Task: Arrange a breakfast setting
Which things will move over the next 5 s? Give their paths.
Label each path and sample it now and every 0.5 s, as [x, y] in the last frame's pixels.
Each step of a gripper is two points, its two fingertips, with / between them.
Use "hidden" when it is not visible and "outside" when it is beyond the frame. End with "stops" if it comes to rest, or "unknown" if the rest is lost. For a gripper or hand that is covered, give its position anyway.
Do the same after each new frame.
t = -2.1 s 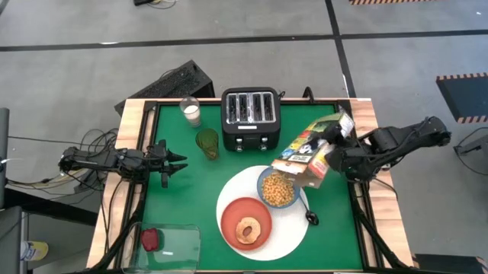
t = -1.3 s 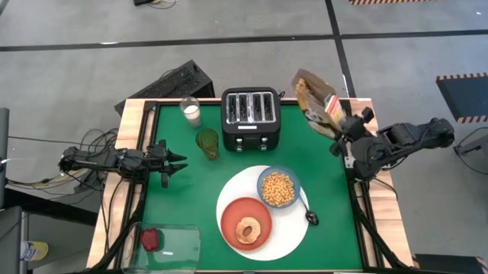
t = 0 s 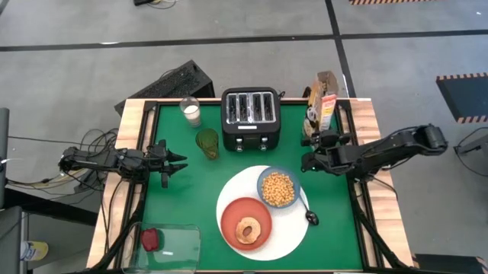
robot's left gripper: [187, 159]/[187, 165] [187, 159]/[187, 165] [187, 159]/[187, 165] [187, 159]/[187, 165] [187, 159]/[187, 165] [187, 159]/[187, 165] [187, 159]/[187, 165] [187, 159]/[187, 165] [187, 159]/[187, 165] [187, 159]/[187, 164] [185, 149]/[186, 154]
robot's right gripper: [317, 121]/[325, 120] [311, 122]/[319, 121] [306, 125]/[315, 125] [303, 125]/[319, 125] [302, 134]/[319, 130] [300, 145]/[315, 138] [294, 158]/[306, 149] [288, 162]/[295, 154] [289, 168]/[289, 158] [290, 175]/[288, 165] [305, 175]/[302, 171]

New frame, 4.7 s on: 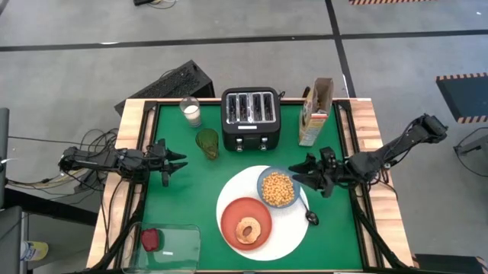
robot's left gripper: [186, 158]/[187, 163] [185, 149]/[186, 154] [184, 146]/[186, 150] [185, 147]/[185, 151] [176, 146]/[175, 152] [182, 155]/[181, 162] [180, 165]/[183, 168] [173, 188]/[179, 190] [160, 217]/[167, 217] [148, 241]/[162, 239] [137, 251]/[156, 246]
robot's right gripper: [294, 176]/[290, 168] [318, 165]/[317, 163] [323, 171]/[323, 171] [315, 177]/[315, 176] [311, 173]/[311, 172] stops

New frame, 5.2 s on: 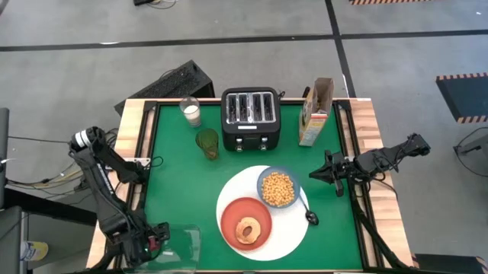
robot's left gripper: [135, 249]/[155, 244] [139, 234]/[159, 232] [138, 233]/[156, 237] [140, 237]/[158, 240] [142, 239]/[161, 241] [154, 238]/[173, 240] [150, 249]/[169, 248] [152, 239]/[171, 238] [153, 240]/[171, 239] [157, 238]/[175, 238] [161, 239]/[176, 240]

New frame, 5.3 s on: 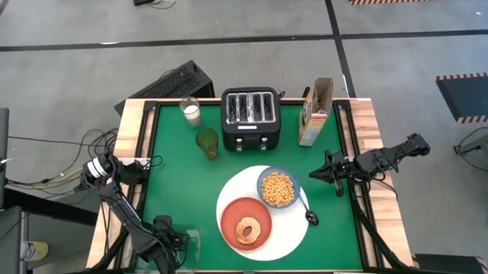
dark red apple: [169, 242] [177, 241] [192, 219] [214, 200] [230, 198] [235, 204] [238, 209] [239, 210] stops
robot's left gripper: [161, 240]/[175, 241] [167, 244]/[182, 245] [193, 217]/[204, 216] [214, 196]/[225, 201] [229, 192]/[239, 199] [233, 203]/[242, 212] [238, 207]/[247, 216] stops

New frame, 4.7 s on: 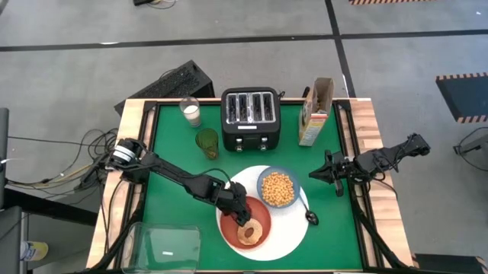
robot's left gripper: [238, 208]/[249, 219] [235, 205]/[247, 215] [233, 187]/[242, 200] [214, 173]/[215, 194] [191, 175]/[183, 197] [186, 180]/[176, 201] [185, 186]/[173, 207] stops

